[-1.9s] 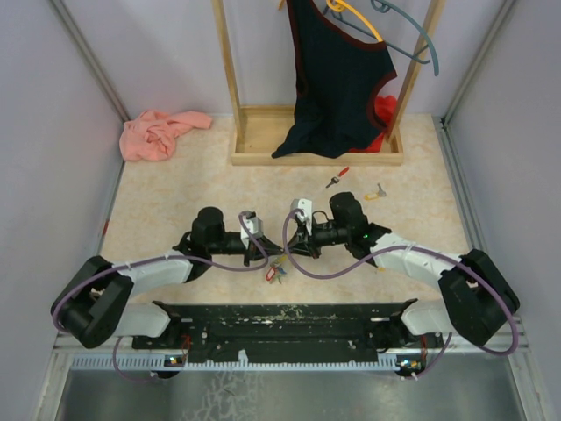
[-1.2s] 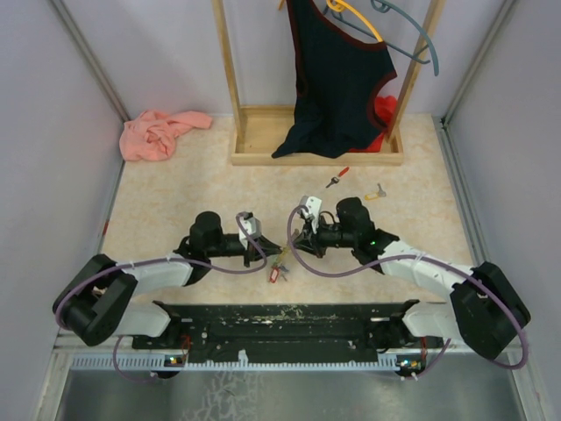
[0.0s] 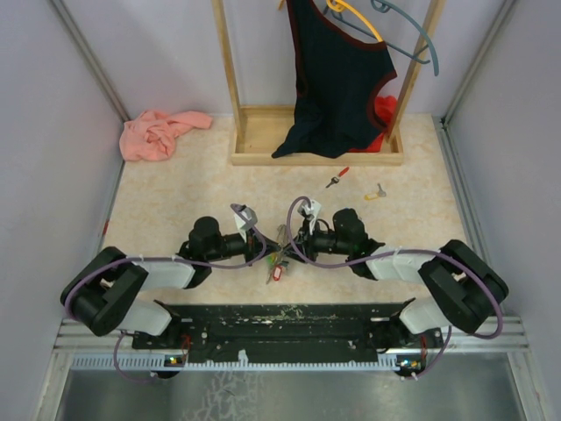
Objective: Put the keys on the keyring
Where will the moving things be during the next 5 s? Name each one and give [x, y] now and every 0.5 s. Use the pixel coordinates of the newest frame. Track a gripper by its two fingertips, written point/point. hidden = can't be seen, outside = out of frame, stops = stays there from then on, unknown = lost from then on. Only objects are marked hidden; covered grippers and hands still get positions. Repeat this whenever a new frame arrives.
keyring with tagged keys: [279, 254] [280, 257] [278, 254] [277, 256] [277, 257] [277, 257] [276, 253] [276, 248] [276, 245] stops
robot's left gripper: [281, 247]/[281, 247] [280, 246]/[280, 246] [275, 241]/[278, 245] [268, 246]/[271, 251] [273, 247]/[274, 252] [276, 248]/[276, 250] [275, 245]/[275, 245] [273, 240]/[273, 240] stops
robot's right gripper: [281, 253]/[282, 249] [280, 249]/[280, 248] [279, 248]/[280, 247] [279, 250]/[279, 249] [280, 252]/[280, 252] [278, 250]/[278, 249] [280, 247]/[281, 244] [284, 239]/[286, 232] [278, 237]/[281, 230] stops

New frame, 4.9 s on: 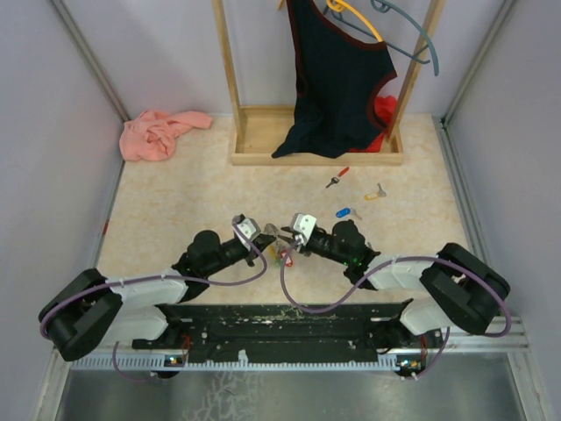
robot's left gripper: [276, 238]/[276, 238] [276, 238]/[276, 238] [278, 240]/[278, 240] [276, 239]/[279, 242] [264, 236]/[267, 240] [272, 241]/[273, 244] [273, 241]/[275, 244] [276, 238]/[276, 239] [276, 239]/[277, 240] [275, 237]/[275, 237] [272, 240]/[272, 240]
robot's right gripper: [278, 235]/[280, 229] [276, 237]/[279, 231] [276, 234]/[278, 231] [277, 233]/[278, 232] [279, 235]/[279, 235] [277, 235]/[278, 235] [277, 236]/[278, 236] [276, 237]/[277, 236] [277, 237]/[277, 237] [278, 236]/[279, 234] [286, 234]/[291, 225]

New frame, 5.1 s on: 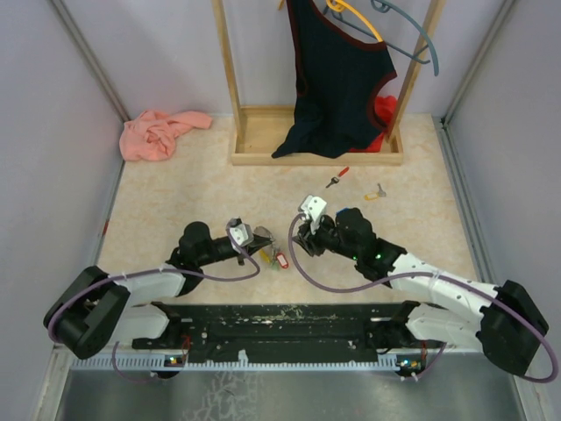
robot's right gripper: [293, 236]/[299, 227] [325, 226]/[335, 221] [334, 213]/[340, 211] [299, 227]/[302, 221] [280, 234]/[282, 227] [276, 237]/[278, 229] [275, 236]/[276, 231] [273, 233]/[274, 231] stops

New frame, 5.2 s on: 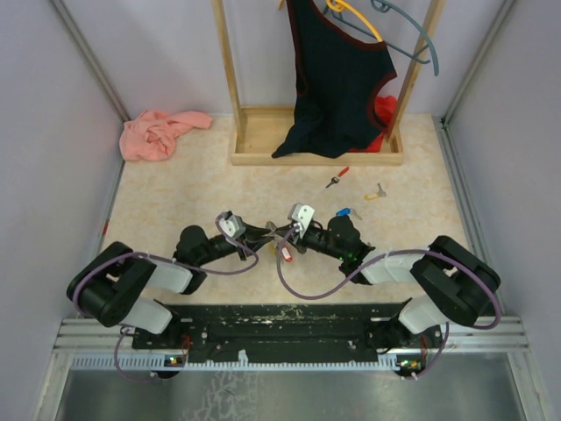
keyring with tagged keys: [278, 241] [278, 242] [277, 243] [274, 243] [272, 244] [270, 245] stops
key with yellow tag: [375, 258] [375, 258] [375, 258] hidden hidden hidden [376, 260] [370, 257] [356, 249] stops
robot's right gripper: [275, 230]/[275, 229] [274, 231]/[275, 230] [277, 233]/[279, 229] [295, 230]/[303, 222] [329, 241]/[342, 238] [357, 246]/[371, 247] [370, 257]/[378, 259] [363, 253]/[364, 253] [338, 226]/[345, 228] [354, 229]/[373, 234] [346, 239]/[362, 244]

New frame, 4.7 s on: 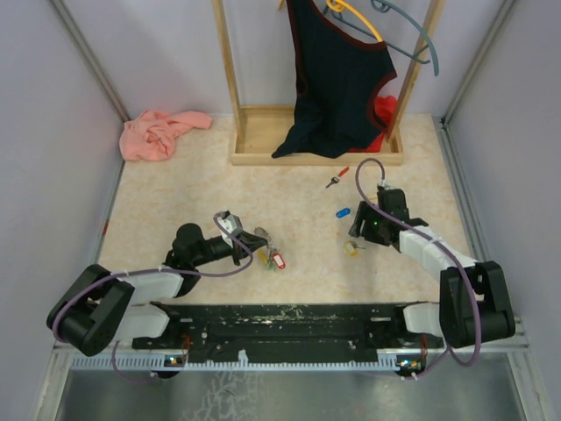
keyring with tagged keys: [269, 248] [271, 249] [270, 249] [270, 249] [269, 250] [269, 250] [272, 251] [274, 252] [276, 254] stops
key with yellow tag: [353, 248] [350, 252] [345, 253] [345, 252] [345, 251] [343, 249] hidden hidden hidden hidden [285, 248]
robot's left gripper: [267, 241]/[267, 241] [268, 241]/[268, 241] [268, 242]/[268, 242] [268, 242]/[268, 242] [269, 243]/[269, 243] [269, 244]/[269, 244] [270, 243]/[270, 243] [270, 242]/[270, 242] [274, 245]/[274, 245] stops
robot's right gripper: [351, 232]/[369, 237] [341, 244]/[356, 248] [339, 245]/[350, 247] [346, 241]/[353, 242] [347, 244]/[350, 244] [348, 242]/[348, 242] [330, 222]/[331, 221] [315, 217]/[315, 216] [300, 225]/[300, 225] [291, 240]/[291, 239] [286, 244]/[286, 244]

